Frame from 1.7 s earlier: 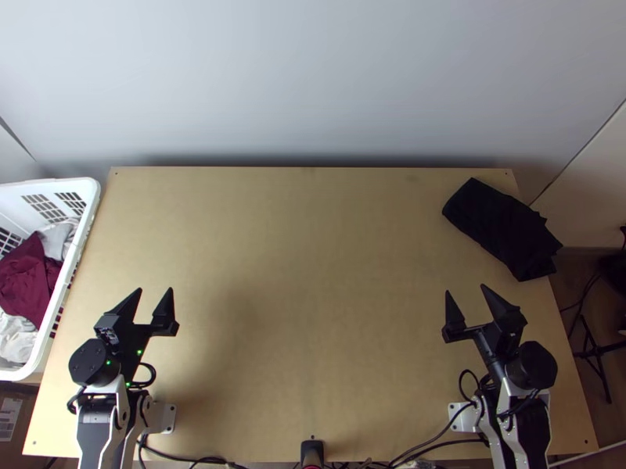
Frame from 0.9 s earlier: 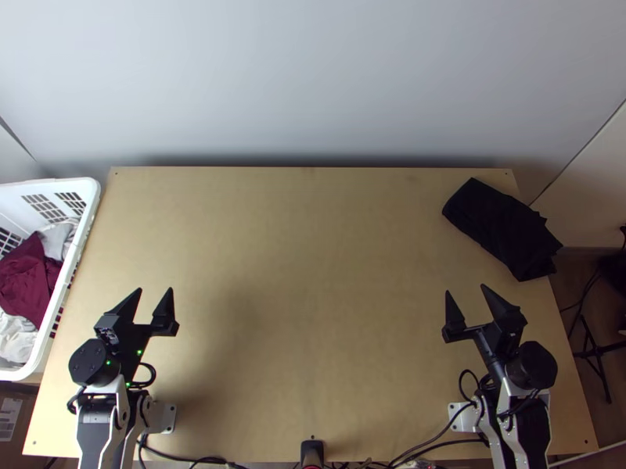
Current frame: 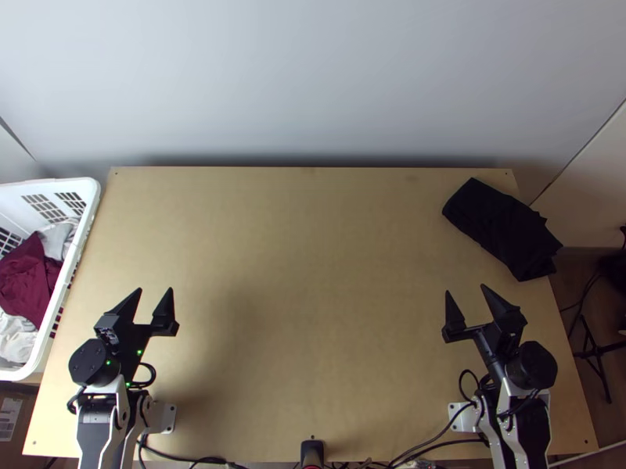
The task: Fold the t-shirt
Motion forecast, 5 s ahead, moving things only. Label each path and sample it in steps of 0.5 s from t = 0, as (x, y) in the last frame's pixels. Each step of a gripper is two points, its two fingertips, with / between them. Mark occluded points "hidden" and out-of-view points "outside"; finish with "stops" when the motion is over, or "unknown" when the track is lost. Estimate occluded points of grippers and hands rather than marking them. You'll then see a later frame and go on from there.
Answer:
robot's left gripper: (145, 291)/(177, 292) (145, 291)/(177, 292) (145, 291)/(177, 292) (145, 291)/(177, 292) (145, 291)/(177, 292) (145, 291)/(177, 292) (134, 283)/(168, 284) (128, 288)/(163, 287) (113, 269)/(150, 266) (109, 226)/(147, 221) (123, 182)/(159, 176)
robot's right gripper: (443, 292)/(480, 285) (443, 292)/(480, 285) (443, 292)/(480, 285) (443, 292)/(480, 285) (443, 292)/(480, 285) (436, 295)/(472, 285) (446, 288)/(485, 281) (472, 271)/(516, 269) (473, 247)/(517, 244) (459, 189)/(505, 185) (435, 160)/(477, 156)

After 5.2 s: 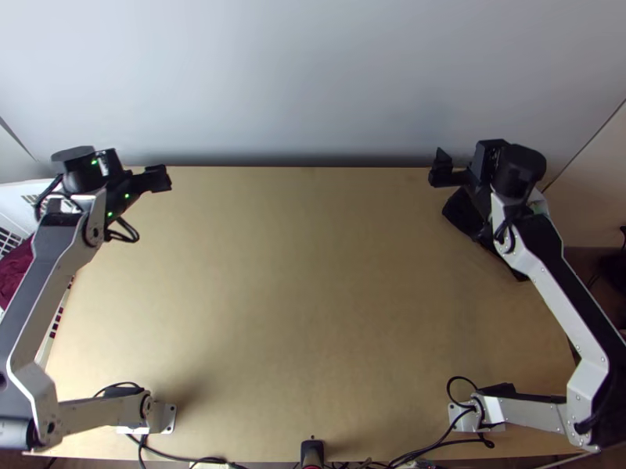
maroon t-shirt: (25, 279) (25, 279) (25, 279) (25, 279) (25, 279) (25, 279) (25, 279) (26, 279) (30, 272) (42, 257) (58, 240)
robot's left gripper: (131, 173)/(167, 167) (117, 171)/(152, 165) (44, 207)/(77, 192) (21, 234)/(50, 216) (17, 240)/(43, 222) (21, 243)/(45, 226) (22, 246)/(47, 232) (33, 247)/(33, 247) (12, 229)/(12, 229) (14, 216)/(14, 216) (37, 178)/(37, 178)
robot's right gripper: (433, 149)/(476, 145) (429, 153)/(469, 150) (413, 176)/(451, 170) (411, 201)/(449, 194) (414, 210)/(452, 203) (417, 215)/(454, 209) (418, 218)/(455, 212) (419, 220)/(456, 213) (420, 219)/(457, 213) (418, 221)/(455, 215) (416, 227)/(453, 221)

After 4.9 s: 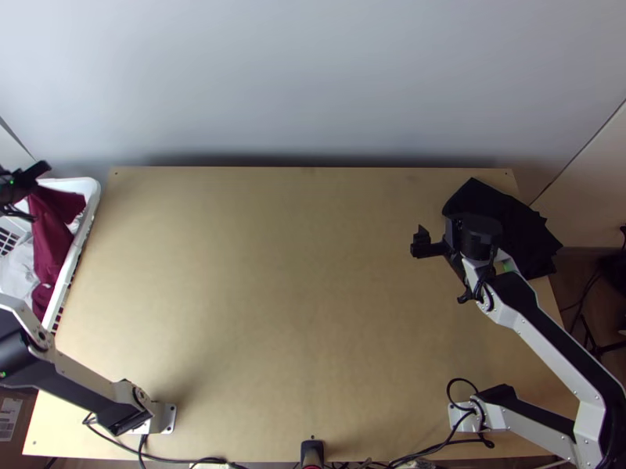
maroon t-shirt: (52, 244) (83, 223) (113, 202) (149, 189) (202, 204) (251, 219) (286, 230) (295, 235) (305, 241) (311, 244) (311, 244)
robot's left gripper: (29, 186)/(29, 186) (75, 145)/(75, 145) (124, 104)/(124, 104) (171, 77)/(171, 77) (250, 73)/(250, 73) (344, 118)/(344, 118) (413, 145)/(413, 145) (448, 156)/(448, 156) (383, 166)/(414, 175) (302, 151)/(337, 156) (230, 160)/(268, 163)
robot's right gripper: (416, 225)/(453, 219) (413, 241)/(450, 235) (414, 261)/(449, 256) (414, 264)/(448, 259) (411, 265)/(445, 262) (399, 271)/(432, 266) (393, 279)/(426, 272) (381, 288)/(412, 279) (374, 292)/(405, 282) (349, 304)/(376, 291) (318, 300)/(342, 292)

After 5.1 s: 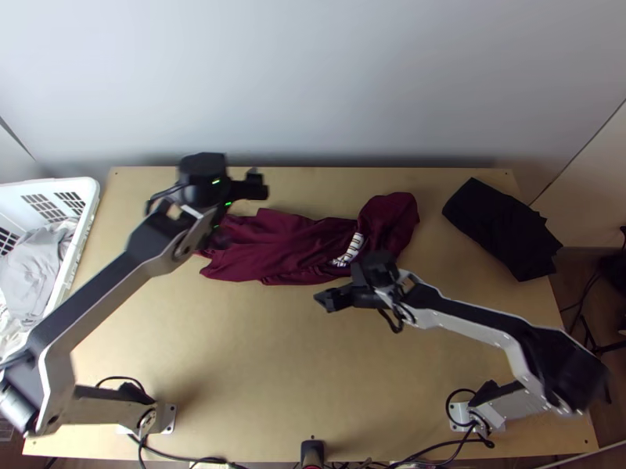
maroon t-shirt: (311, 244) (310, 244) (308, 243) (315, 246) (335, 255) (366, 244) (372, 218) (370, 227) (369, 236) (368, 244) (368, 244)
robot's left gripper: (219, 164)/(257, 167) (166, 189)/(206, 187) (153, 199)/(193, 196) (151, 205)/(190, 202) (154, 206)/(192, 203) (165, 208)/(202, 205) (191, 209)/(227, 209) (215, 216)/(251, 221) (218, 225)/(253, 231) (223, 227)/(258, 233) (215, 227)/(250, 231)
robot's right gripper: (312, 299)/(336, 291) (289, 286)/(314, 280) (296, 275)/(297, 275) (318, 274)/(318, 274) (365, 256)/(365, 256) (383, 164)/(383, 164) (399, 87)/(399, 87) (384, 123)/(384, 123) (412, 171)/(412, 171) (410, 187)/(433, 195) (385, 237)/(412, 242)

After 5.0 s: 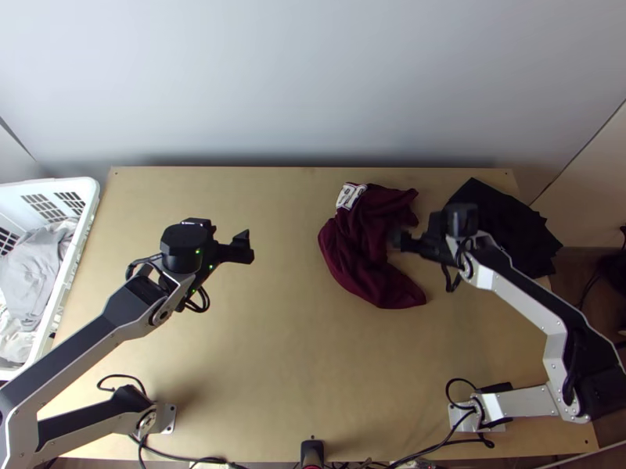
maroon t-shirt: (368, 244) (368, 244) (368, 244) (369, 243) (371, 237) (383, 215) (386, 211) stops
robot's left gripper: (215, 227)/(250, 231) (206, 226)/(242, 229) (203, 227)/(239, 231) (204, 227)/(240, 231) (220, 231)/(255, 238) (265, 250)/(298, 265) (343, 291)/(372, 312) (357, 314)/(371, 324) (354, 296)/(354, 296) (354, 283)/(370, 289) (363, 293)/(369, 296)
robot's right gripper: (385, 237)/(412, 242) (371, 251)/(396, 256) (372, 246)/(385, 248) (388, 233)/(388, 233) (408, 177)/(409, 177) (431, 97)/(431, 97) (435, 96)/(436, 97) (446, 95)/(447, 96) (449, 100)/(450, 100) (446, 109)/(446, 109) (448, 115)/(449, 115)

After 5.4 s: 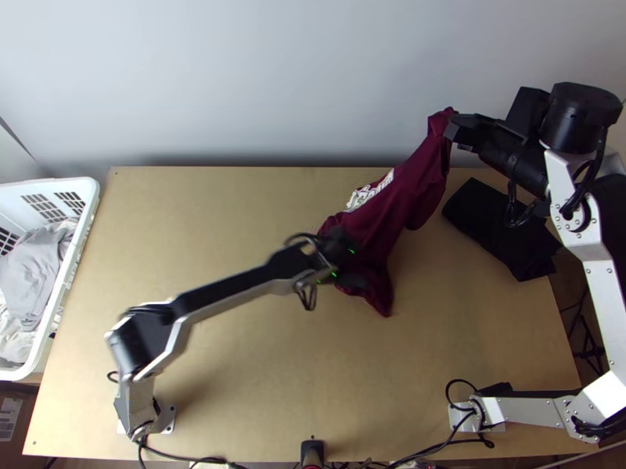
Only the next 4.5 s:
maroon t-shirt: (386, 210) (356, 199) (348, 200) (352, 204) (352, 205) (354, 205) (356, 206) (356, 207) (350, 207) (341, 205)
robot's left gripper: (344, 273)/(344, 273) (255, 198)/(255, 198) (215, 194)/(221, 186) (234, 233)/(251, 216) (235, 253)/(262, 257) (249, 248)/(276, 263) (254, 243)/(278, 260) (252, 236)/(262, 242) (239, 227)/(239, 227) (193, 202)/(193, 202)
robot's right gripper: (447, 116)/(447, 116) (451, 103)/(452, 103) (446, 95)/(447, 95) (442, 101)/(443, 102) (441, 104)/(442, 104) (446, 105)/(447, 105) (451, 106)/(452, 106) (449, 113)/(449, 113) (448, 113)/(449, 114) (460, 117)/(461, 118)

